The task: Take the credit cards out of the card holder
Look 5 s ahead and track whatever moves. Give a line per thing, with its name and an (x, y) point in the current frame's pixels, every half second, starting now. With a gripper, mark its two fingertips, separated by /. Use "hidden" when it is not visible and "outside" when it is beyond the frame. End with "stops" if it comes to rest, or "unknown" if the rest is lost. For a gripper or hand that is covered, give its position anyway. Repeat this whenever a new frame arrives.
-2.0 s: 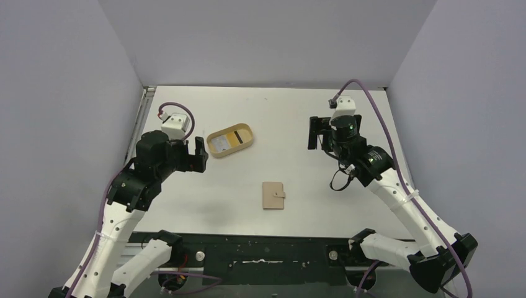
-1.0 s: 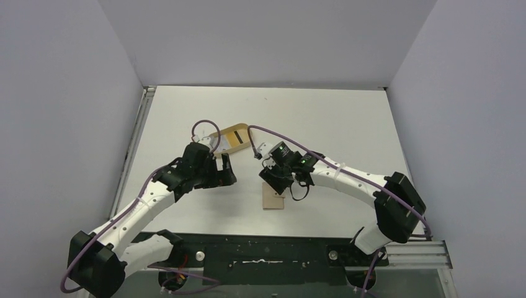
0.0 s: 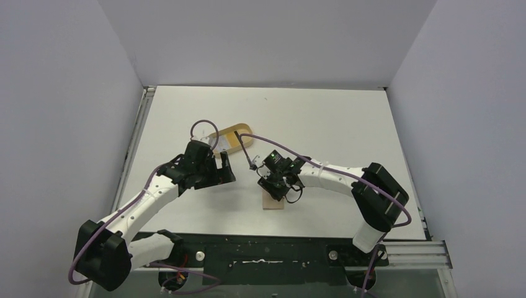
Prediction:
tan card holder: (273, 195) (272, 195) (262, 185) (260, 184) (261, 186) stops
robot's left gripper: (212, 183)/(234, 178) (222, 187)/(242, 180) (240, 178)/(257, 168) (248, 171)/(255, 167) (247, 174)/(251, 172) (241, 177)/(255, 171) (246, 185)/(260, 179) (259, 181)/(272, 179) (251, 185)/(267, 187) (249, 185)/(265, 187) (253, 186)/(270, 187)
robot's right gripper: (274, 197)/(279, 191) (275, 193)/(276, 193) (264, 179)/(264, 179) (260, 180)/(261, 179) (259, 177)/(260, 176) (264, 174)/(265, 173) (271, 182)/(272, 181) (267, 174)/(268, 174) stops

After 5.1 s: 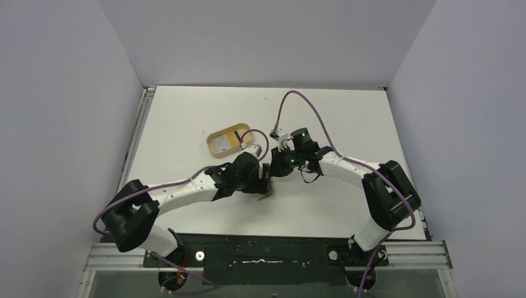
robot's left gripper: (253, 186)/(270, 187) (245, 186)/(263, 187) (236, 182)/(254, 182) (236, 181)/(255, 181) (245, 179)/(265, 182) (247, 172)/(267, 176) (239, 176)/(258, 181) (248, 179)/(250, 179) (249, 188)/(250, 188) stops
robot's right gripper: (267, 174)/(268, 174) (268, 174)/(269, 173) (268, 173)/(269, 173) (268, 173)/(269, 173) (268, 173)/(269, 173) (270, 173)/(271, 173) (271, 172)/(271, 172) (271, 173)/(272, 172) (274, 171)/(290, 164) (252, 159)/(271, 153) (254, 178)/(273, 176)

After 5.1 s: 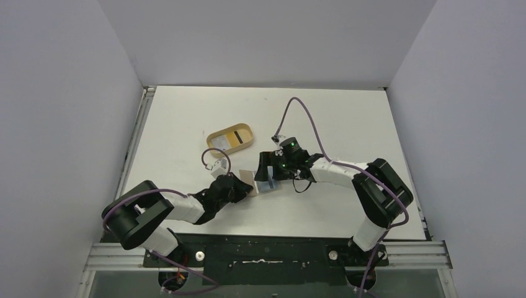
robot's right gripper: (256, 178)/(275, 177) (255, 176)/(274, 175) (254, 173)/(272, 172) (253, 173)/(271, 171) (252, 181)/(270, 178) (251, 187)/(271, 182) (249, 157)/(271, 151) (243, 174)/(261, 170) (247, 177)/(265, 175) stops

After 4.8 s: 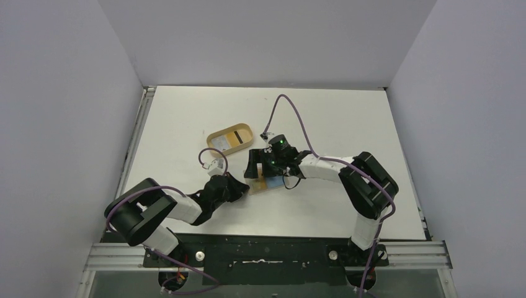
robot's right gripper: (245, 176)/(263, 174) (245, 175)/(261, 175) (242, 171)/(252, 173) (249, 181)/(257, 180) (250, 186)/(258, 184) (247, 186)/(253, 188) (247, 189)/(253, 190) (253, 191)/(258, 192) (258, 192)/(263, 192) stops

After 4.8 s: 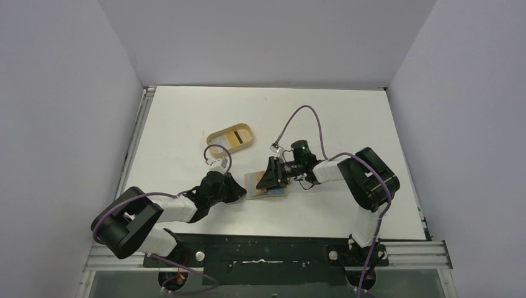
tan card holder: (266, 185) (266, 185) (266, 185) (264, 185) (259, 186) (252, 186) stops
gold credit card: (263, 183) (269, 183) (272, 178) (273, 169) (265, 148) (245, 128) (233, 129) (236, 133) (239, 136) stops
robot's left gripper: (245, 190)/(245, 190) (245, 190)/(245, 190) (245, 190)/(245, 190) (245, 190)/(245, 190) (239, 191)/(239, 191) (231, 195)/(232, 194) stops
robot's right gripper: (257, 187)/(260, 188) (262, 188)/(265, 189) (268, 193)/(269, 194) (276, 191)/(277, 191) (271, 153)/(272, 153) (244, 139)/(245, 139) (237, 138)/(238, 138) (240, 142)/(241, 142) (243, 142)/(245, 141) (245, 131)/(251, 131) (259, 108)/(266, 107)

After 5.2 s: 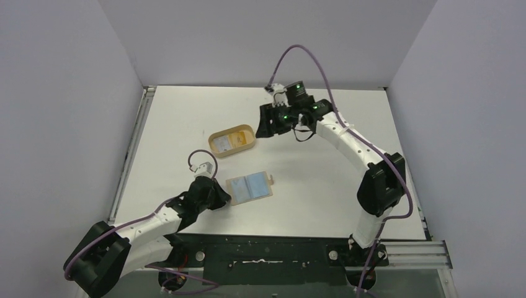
robot's right gripper: (257, 136)/(267, 133) (253, 183)/(266, 175) (244, 184)/(260, 173) (237, 187)/(253, 176) (237, 188)/(250, 180) (237, 188)/(249, 180) (249, 182)/(262, 174) (275, 167)/(290, 158) (246, 156)/(261, 150) (238, 183)/(251, 179) (241, 192)/(256, 189)

